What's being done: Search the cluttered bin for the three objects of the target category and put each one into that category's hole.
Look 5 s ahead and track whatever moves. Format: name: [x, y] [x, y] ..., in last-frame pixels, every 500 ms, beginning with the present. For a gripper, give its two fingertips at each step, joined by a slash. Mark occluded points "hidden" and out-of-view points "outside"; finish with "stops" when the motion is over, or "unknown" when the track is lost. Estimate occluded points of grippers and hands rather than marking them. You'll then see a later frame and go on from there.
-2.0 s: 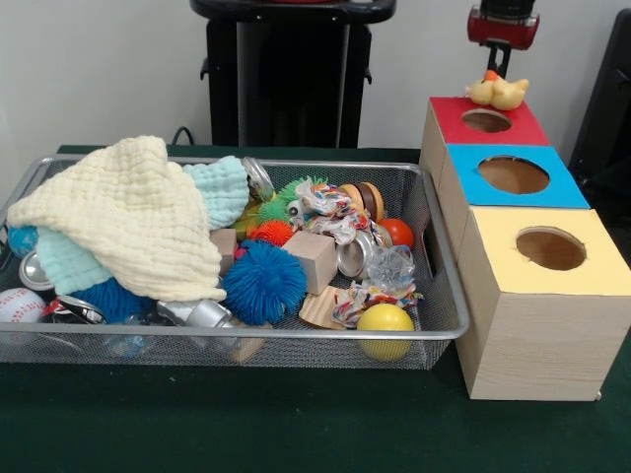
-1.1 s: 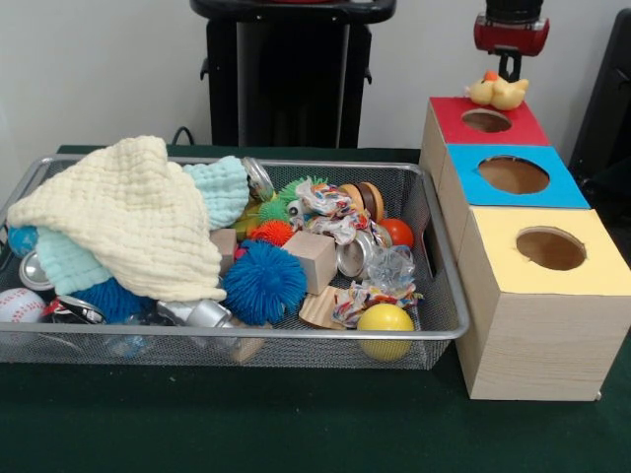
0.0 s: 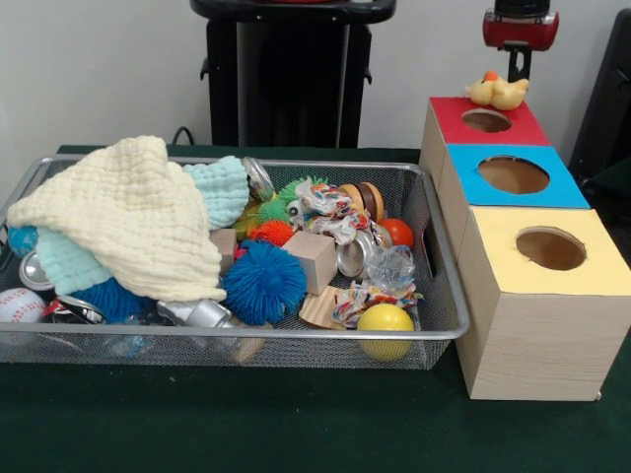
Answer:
gripper: [510, 88]/[510, 88] [505, 86]/[505, 86] [487, 78]/[487, 78] [477, 73]/[477, 73] [476, 75]/[476, 75] [476, 76]/[476, 76] [480, 77]/[480, 77] [490, 81]/[490, 81] stops

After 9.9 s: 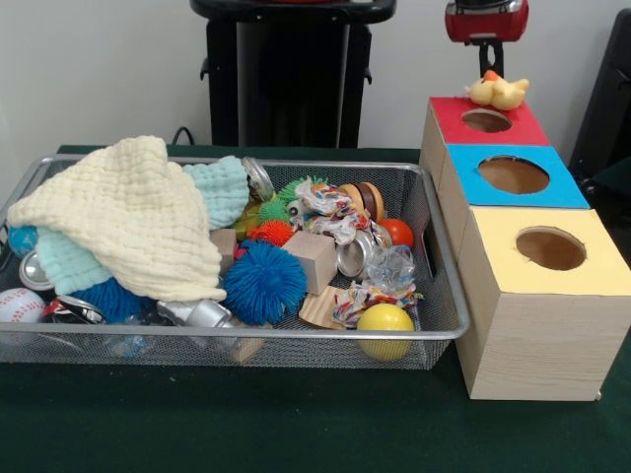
gripper: [485, 84]/[485, 84] [490, 86]/[490, 86] [492, 87]/[492, 87] [493, 87]/[493, 87] [494, 87]/[494, 87] [497, 87]/[497, 87] [494, 88]/[494, 88] [486, 84]/[486, 84] [484, 77]/[484, 77] [491, 74]/[491, 74] [496, 73]/[496, 73]

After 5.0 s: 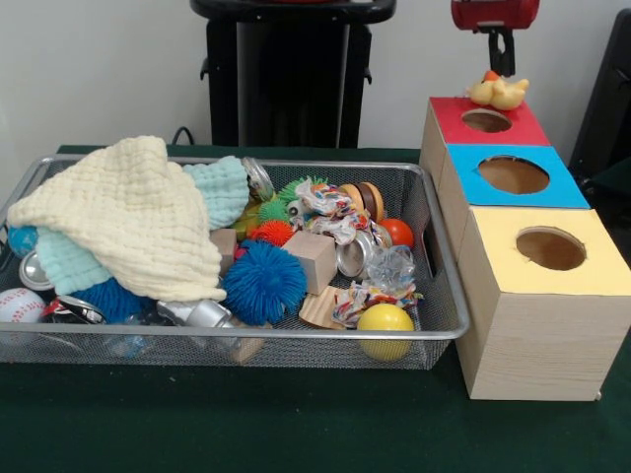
yellow plush duck: [498, 93] [498, 93] [500, 93] [497, 97] [493, 95] [489, 100] [487, 104] [484, 105] [480, 104] [479, 106] hidden
gripper: [496, 73]/[496, 73] [505, 76]/[505, 76] [514, 82]/[514, 82] [511, 86]/[511, 86] [505, 85]/[505, 85] [500, 88]/[500, 88] [502, 92]/[502, 92] [499, 92]/[499, 92] [492, 92]/[492, 92] [498, 96]/[498, 96] [520, 101]/[520, 101]

